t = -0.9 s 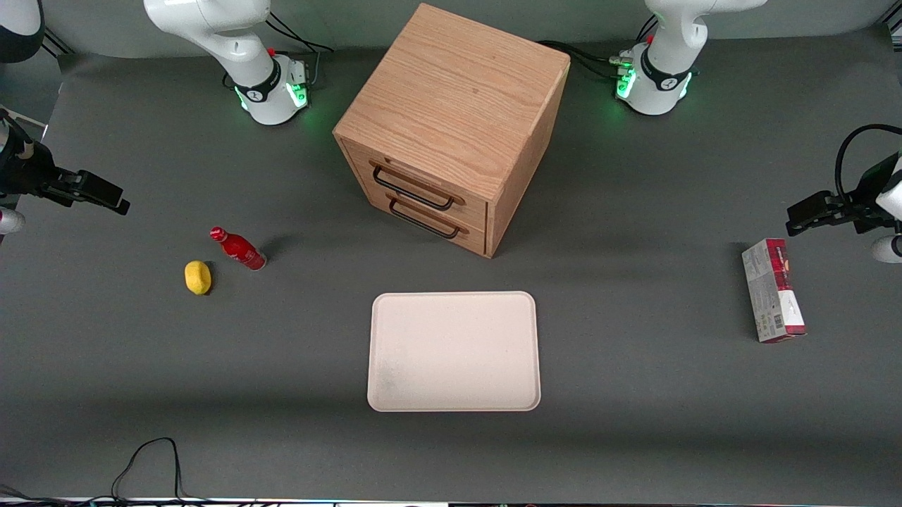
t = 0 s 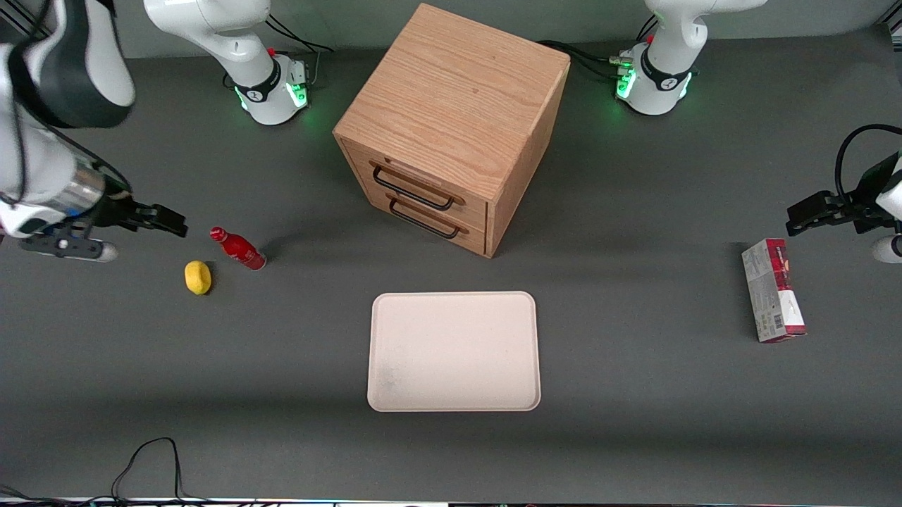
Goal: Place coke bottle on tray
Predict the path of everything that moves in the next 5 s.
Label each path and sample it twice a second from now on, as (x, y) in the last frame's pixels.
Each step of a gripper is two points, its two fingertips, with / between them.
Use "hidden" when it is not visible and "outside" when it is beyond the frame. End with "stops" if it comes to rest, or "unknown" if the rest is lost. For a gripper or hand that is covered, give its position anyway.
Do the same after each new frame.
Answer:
red coke bottle: (240, 249) (240, 249) (240, 249) (239, 249) (222, 251) (230, 268) (308, 311) (358, 346) (369, 360) (380, 375) (382, 377)
left gripper: (185, 234)/(186, 223) (220, 236)/(222, 225) (241, 238)/(244, 227) (229, 238)/(233, 227) (206, 243)/(211, 231) (211, 260)/(217, 248) (294, 305)/(301, 293) (352, 339)/(360, 328) (368, 357)/(375, 345) (384, 375)/(390, 362) (297, 323)/(301, 310)

